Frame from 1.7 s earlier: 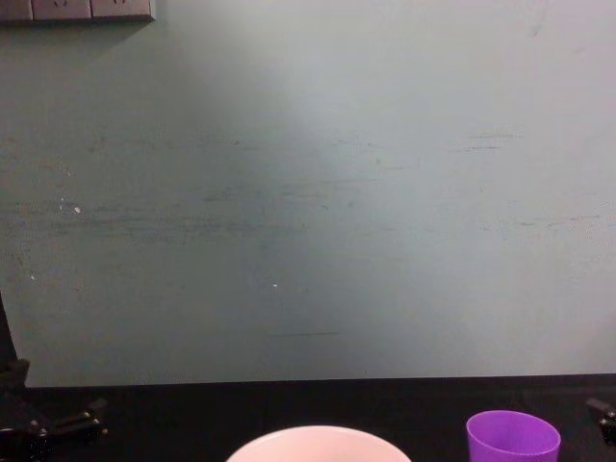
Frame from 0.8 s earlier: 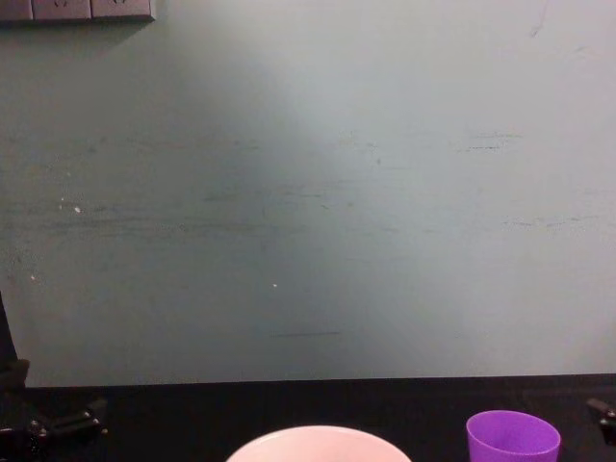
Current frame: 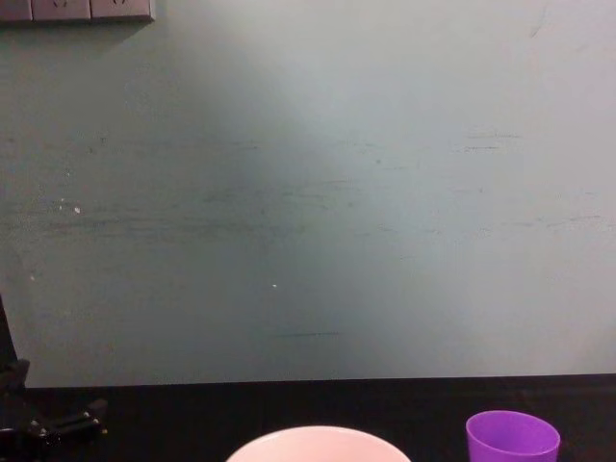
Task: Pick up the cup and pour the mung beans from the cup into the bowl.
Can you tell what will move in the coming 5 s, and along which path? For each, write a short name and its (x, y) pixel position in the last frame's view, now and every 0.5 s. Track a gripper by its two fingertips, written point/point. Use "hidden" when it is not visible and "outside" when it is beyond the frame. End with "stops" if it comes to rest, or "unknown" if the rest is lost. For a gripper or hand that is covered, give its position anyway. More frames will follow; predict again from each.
purple plastic cup: (513, 443) (508, 442) (504, 443) (500, 445) (500, 444) (499, 444) (499, 443) (500, 442) (517, 406) (544, 311) (540, 269)
right gripper: outside (546, 460)/(585, 422) (526, 460)/(570, 431) (497, 460)/(544, 440) (481, 460)/(522, 427) (468, 460)/(507, 425) (463, 460)/(505, 427) (462, 459)/(505, 426) (479, 410)/(525, 378) (504, 292)/(556, 266) (499, 248)/(552, 224)

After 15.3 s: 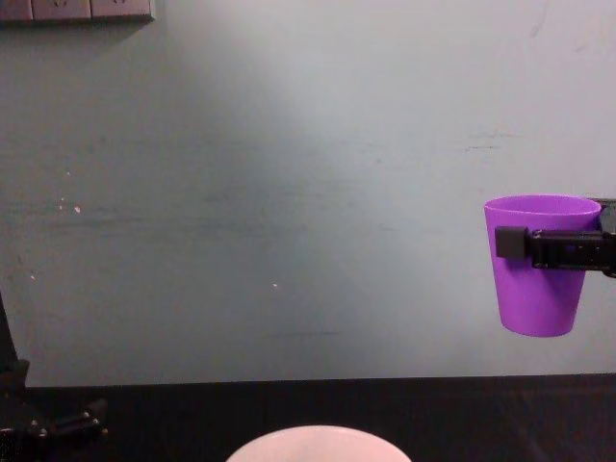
purple plastic cup: (541, 263) (537, 263) (532, 264) (483, 313) (446, 329) (417, 341) (397, 350) (398, 354) (392, 373) (387, 374) (389, 363)
mung beans: hidden hidden hidden hidden (449, 343) (430, 350) (403, 361) (403, 367) (398, 382) (381, 407) (370, 426)
right gripper: (500, 242)/(552, 218) (495, 242)/(548, 218) (491, 243)/(543, 218) (444, 310)/(483, 266) (410, 353)/(431, 285) (389, 376)/(392, 294) (370, 383)/(365, 305) (371, 389)/(368, 309) (371, 404)/(353, 331) (375, 401)/(343, 345) (379, 391)/(340, 346)

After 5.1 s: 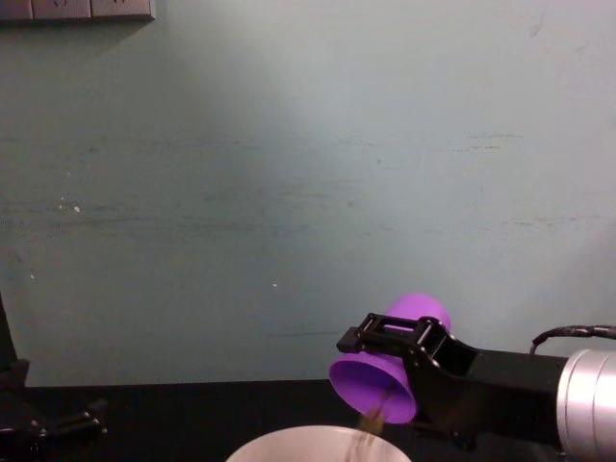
purple plastic cup: (390, 360) (392, 353) (436, 365) (480, 376) (506, 392) (505, 414) (501, 424) (499, 431) (498, 435) stops
right gripper: (380, 389)/(340, 346) (383, 383)/(340, 345) (415, 386)/(402, 339) (447, 389)/(463, 333) (466, 400)/(502, 343) (468, 422)/(507, 376) (465, 435)/(505, 394) (462, 447)/(502, 408) (460, 453)/(502, 412) (458, 449)/(498, 398) (468, 403)/(509, 354)

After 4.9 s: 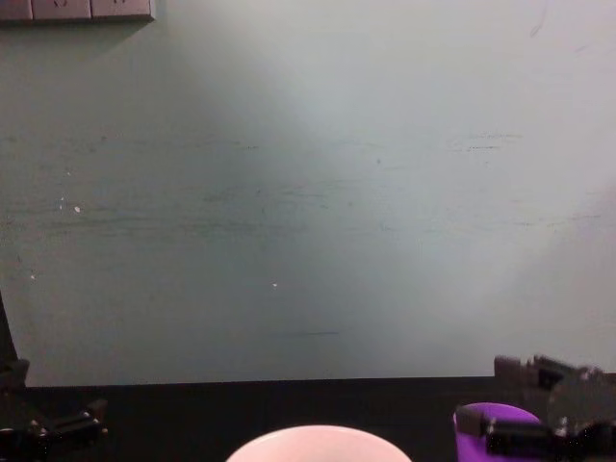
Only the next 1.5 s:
right gripper: (459, 420)/(498, 368) (505, 335)/(556, 299) (601, 349)/(614, 322) (603, 351)/(614, 324)

